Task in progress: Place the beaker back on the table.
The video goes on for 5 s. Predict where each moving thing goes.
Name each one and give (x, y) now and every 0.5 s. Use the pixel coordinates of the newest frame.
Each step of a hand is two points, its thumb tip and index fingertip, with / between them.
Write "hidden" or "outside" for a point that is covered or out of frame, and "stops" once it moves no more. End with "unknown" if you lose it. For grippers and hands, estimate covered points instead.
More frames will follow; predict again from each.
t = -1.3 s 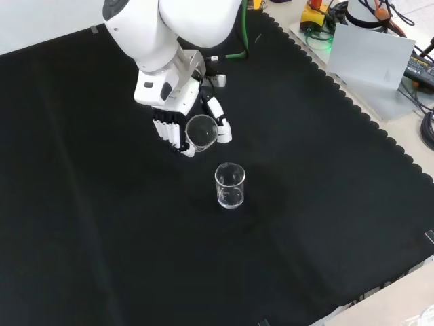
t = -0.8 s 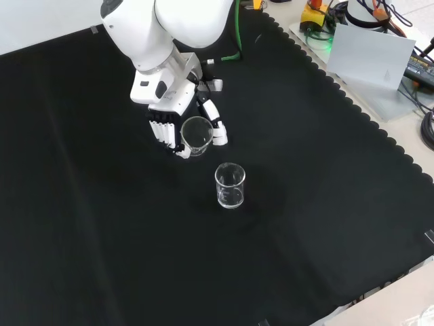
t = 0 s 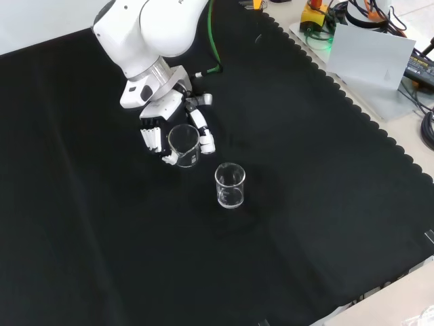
clear glass beaker: (184, 146) (178, 153) (176, 158) (173, 164) (173, 168) (174, 171) (175, 171) (171, 172) (168, 173) stops
white five-fingered robot hand: (206, 150)/(174, 162) (199, 158)/(167, 168) (197, 162)/(165, 173) (193, 168)/(161, 179) (194, 172)/(161, 183) (194, 176)/(161, 186) (195, 176)/(163, 186) (190, 176)/(159, 187) (187, 171)/(154, 182) (186, 163)/(150, 174) (189, 153)/(151, 162)

